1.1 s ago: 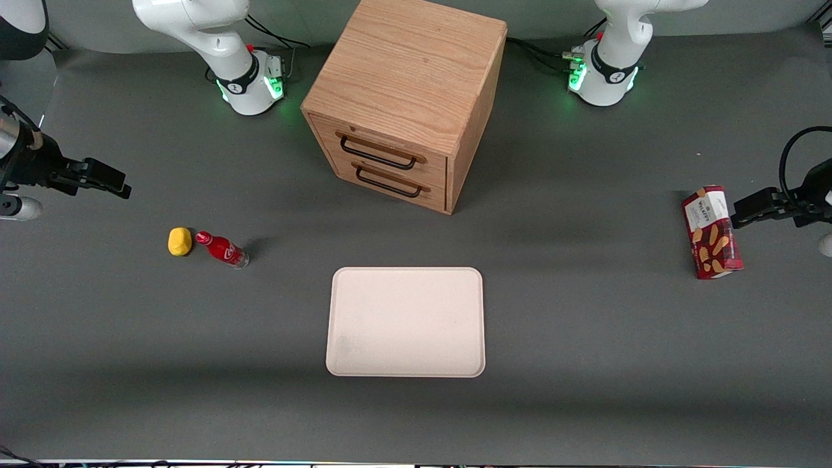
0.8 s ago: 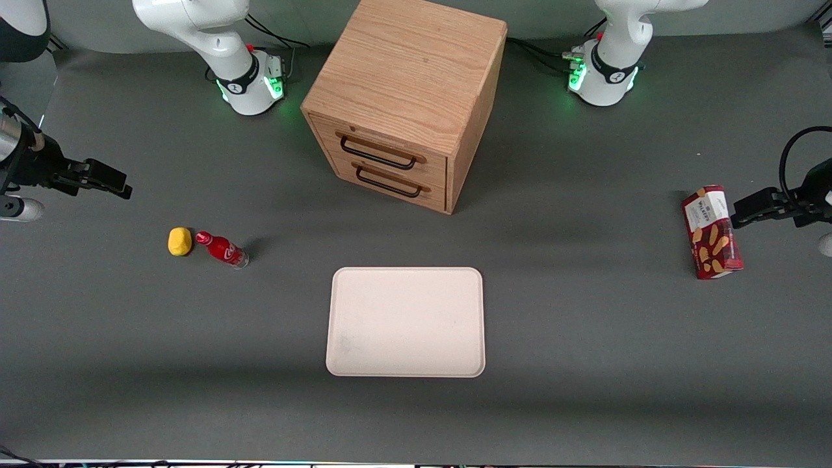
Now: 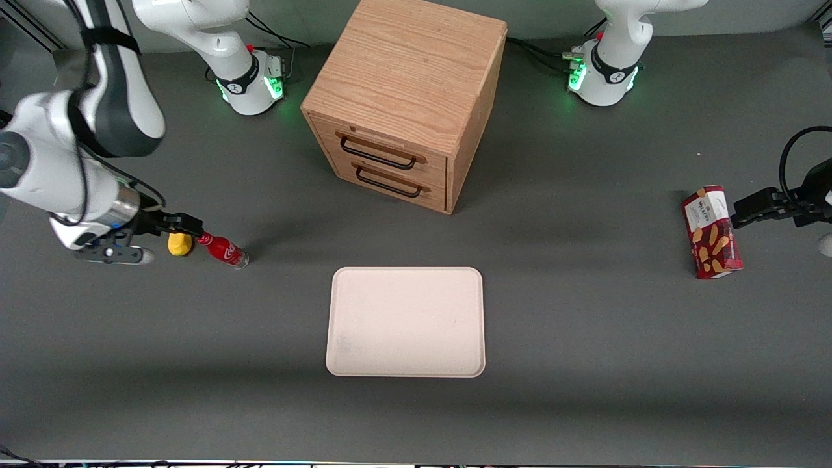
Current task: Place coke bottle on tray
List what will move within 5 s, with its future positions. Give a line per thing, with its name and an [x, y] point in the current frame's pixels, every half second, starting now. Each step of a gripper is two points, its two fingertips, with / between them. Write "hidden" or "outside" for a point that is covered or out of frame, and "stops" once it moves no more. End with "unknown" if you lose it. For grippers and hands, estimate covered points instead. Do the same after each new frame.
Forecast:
red coke bottle: [222, 248] [222, 248] [222, 248] [226, 250] [220, 252] [194, 240] [198, 254] [266, 303] [322, 337] [339, 346] [342, 347]
gripper: [160, 231]/[199, 233] [192, 239]/[227, 241] [196, 239]/[227, 241] [208, 240]/[220, 241] [201, 242]/[213, 242] [165, 224]/[181, 222] [167, 240]/[185, 237] [248, 299]/[265, 294] [306, 331]/[320, 327] [321, 336]/[334, 332] [313, 341]/[343, 332]

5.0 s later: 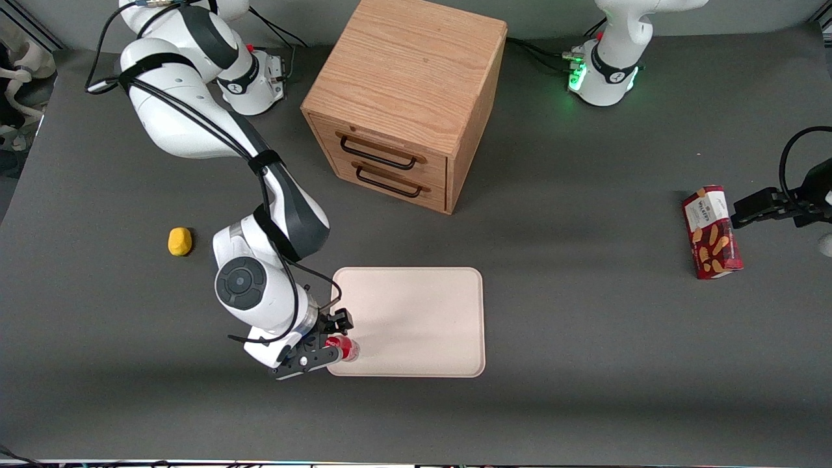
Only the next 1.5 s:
gripper: [313, 341]/[344, 332] [308, 345]/[347, 334] [247, 314]/[294, 310] [148, 231]/[193, 236]

